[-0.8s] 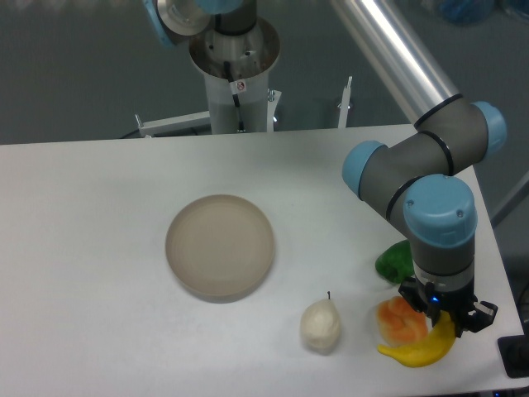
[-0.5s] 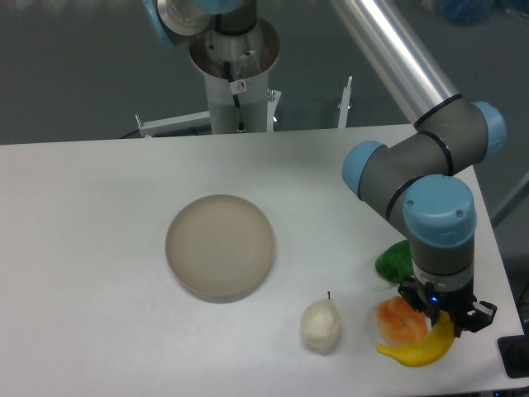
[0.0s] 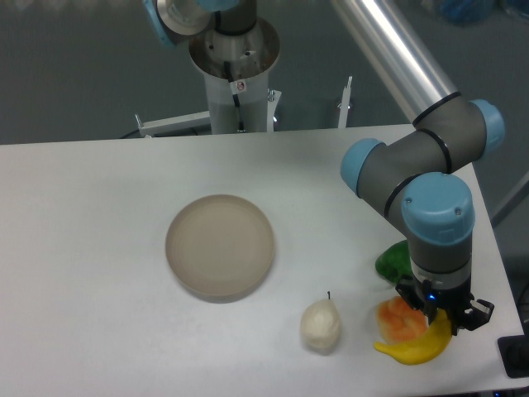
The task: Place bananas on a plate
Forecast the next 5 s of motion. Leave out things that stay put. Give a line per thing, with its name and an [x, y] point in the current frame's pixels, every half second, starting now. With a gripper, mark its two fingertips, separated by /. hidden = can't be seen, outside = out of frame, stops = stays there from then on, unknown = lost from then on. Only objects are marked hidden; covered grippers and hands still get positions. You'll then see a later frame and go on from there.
yellow banana: [430, 331] [424, 325] [401, 301] [354, 253] [302, 223] [262, 239] [248, 242] [234, 244] [226, 247] stops
gripper: [455, 329]/[436, 322] [449, 325]/[430, 317] [429, 306]/[411, 298] [381, 257]/[365, 250] [319, 230]/[306, 221] [279, 240]/[263, 234] [251, 242]/[237, 237] [247, 245]/[233, 239] [240, 249]/[227, 243] [240, 249]/[225, 243] [253, 257]/[216, 241]

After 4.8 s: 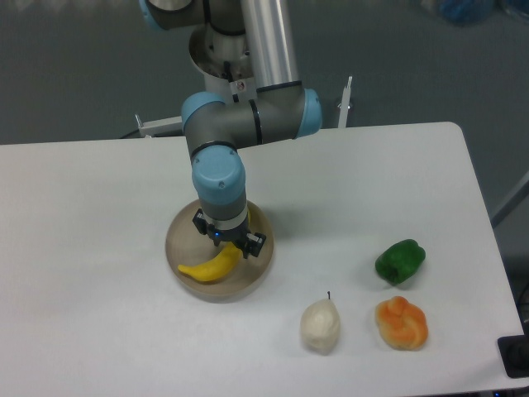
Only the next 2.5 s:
gripper: [247, 252]/[219, 240] [268, 263]/[227, 248] [318, 270]/[272, 260] [382, 263]/[333, 252] [425, 263]/[375, 248] [435, 266]/[385, 247]

